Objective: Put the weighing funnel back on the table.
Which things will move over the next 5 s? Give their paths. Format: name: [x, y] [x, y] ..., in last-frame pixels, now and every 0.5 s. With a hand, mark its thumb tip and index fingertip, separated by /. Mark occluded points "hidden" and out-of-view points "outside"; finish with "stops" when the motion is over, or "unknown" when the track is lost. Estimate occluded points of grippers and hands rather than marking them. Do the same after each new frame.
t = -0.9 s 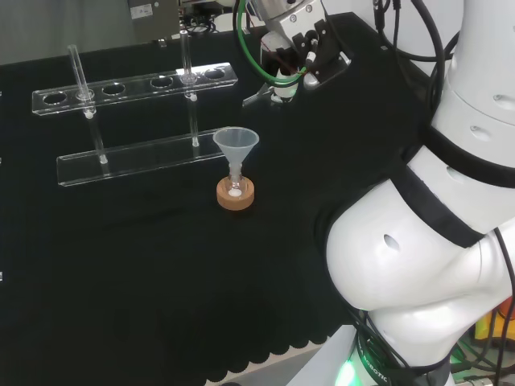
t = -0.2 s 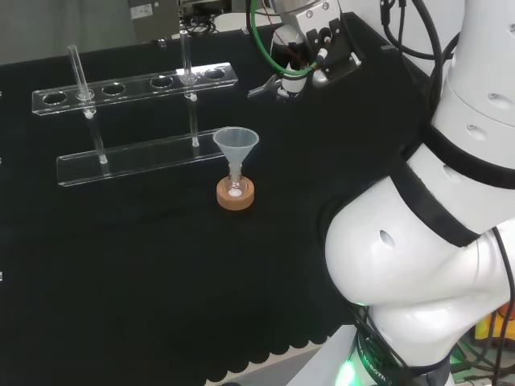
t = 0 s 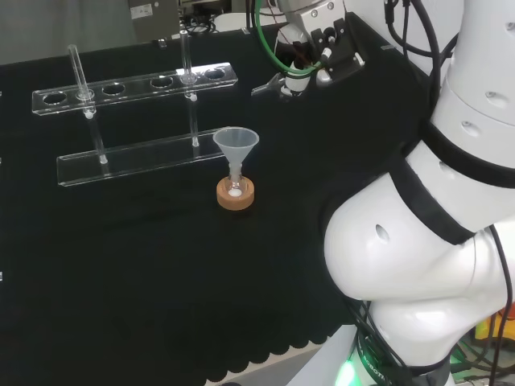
glass weighing funnel: [272, 84] [278, 101] [282, 113] [282, 122] [281, 131] [279, 138] [275, 144] [271, 150] [270, 152] stops
five-fingered robot hand: [286, 92]/[280, 72] [290, 108]/[286, 88] [294, 120]/[291, 101] [294, 130]/[290, 111] [293, 140]/[289, 120] [291, 147]/[287, 128] [287, 154]/[283, 135] [283, 159]/[279, 140] stops

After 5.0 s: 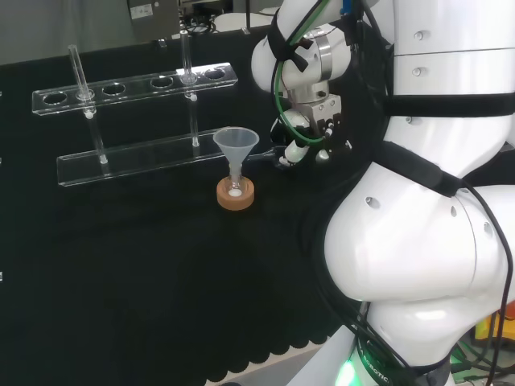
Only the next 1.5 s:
five-fingered robot hand: [282, 162]/[278, 144] [285, 154]/[280, 131] [289, 145]/[282, 118] [291, 138]/[283, 107]

